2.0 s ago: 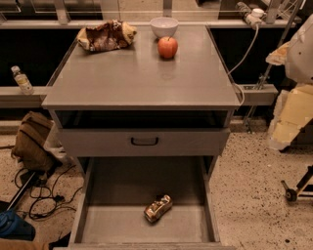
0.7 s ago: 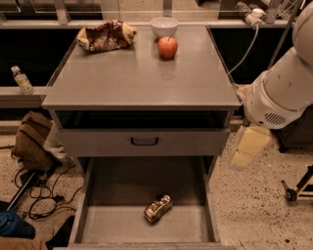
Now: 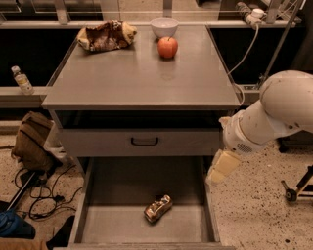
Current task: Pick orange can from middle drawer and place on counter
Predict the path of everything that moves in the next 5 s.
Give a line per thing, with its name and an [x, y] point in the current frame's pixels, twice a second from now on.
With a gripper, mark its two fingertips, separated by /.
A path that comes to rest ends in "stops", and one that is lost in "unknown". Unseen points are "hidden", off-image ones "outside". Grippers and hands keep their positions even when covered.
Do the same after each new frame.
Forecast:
robot gripper with taped fingers: [220, 120]/[210, 183] [214, 126]/[205, 187] [196, 145]/[190, 201] [191, 154]/[185, 205] [179, 161]/[178, 213] [166, 170]/[171, 221] [162, 171]/[169, 222] [151, 175]/[157, 227] [151, 178]/[157, 229] [151, 181]/[157, 231] [150, 185]/[156, 232]

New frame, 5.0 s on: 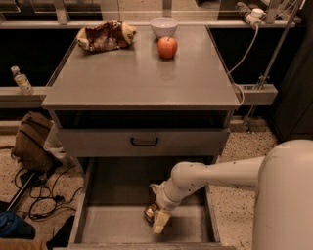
orange can: [158, 208] [158, 208] [158, 208] [158, 208] [158, 205] [159, 205] [159, 203] [158, 199] [158, 198] [156, 196] [147, 192]
robot gripper with taped fingers: [150, 185]/[156, 232] [150, 185]/[156, 231] [149, 185]/[155, 230] [148, 188]/[153, 227] [146, 197]/[150, 221] [146, 200]/[150, 221] [146, 201]/[149, 220] [144, 195]/[146, 216] [145, 194]/[147, 214] [142, 191]/[144, 212] [131, 186]/[134, 210]

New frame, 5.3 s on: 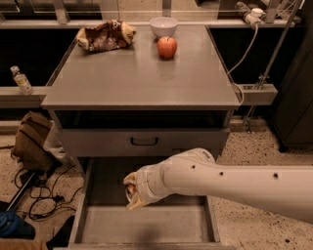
orange can: [141, 189] [140, 187] [140, 184] [130, 156] [126, 136] [125, 118] [128, 89] [141, 84] [155, 79] [160, 83] [159, 84]
robot gripper with taped fingers: [124, 182]/[128, 208] [122, 179]/[127, 206] [121, 176]/[126, 203] [108, 150]/[114, 179] [101, 129]/[109, 159] [98, 110]/[107, 141] [103, 79]/[112, 113] [118, 72]/[124, 105] [134, 65]/[136, 97] [140, 69]/[141, 100] [139, 70]/[140, 99]

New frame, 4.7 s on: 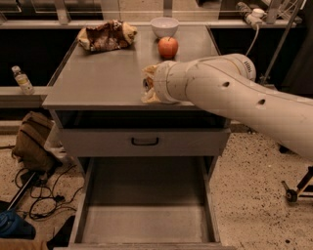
orange can: [162, 85] [157, 83] [156, 82] [156, 82] [156, 82] [157, 82] [157, 83] [157, 84] [157, 84] [158, 88] [159, 91]
robot gripper with taped fingers: [143, 70]/[143, 101] [137, 70]/[138, 99] [135, 71]/[137, 99] [136, 68]/[136, 95] [136, 68]/[136, 95] [135, 69]/[136, 96] [135, 70]/[136, 97] [140, 48]/[137, 100] [140, 47]/[138, 101] [143, 48]/[145, 112] [145, 26]/[154, 111]

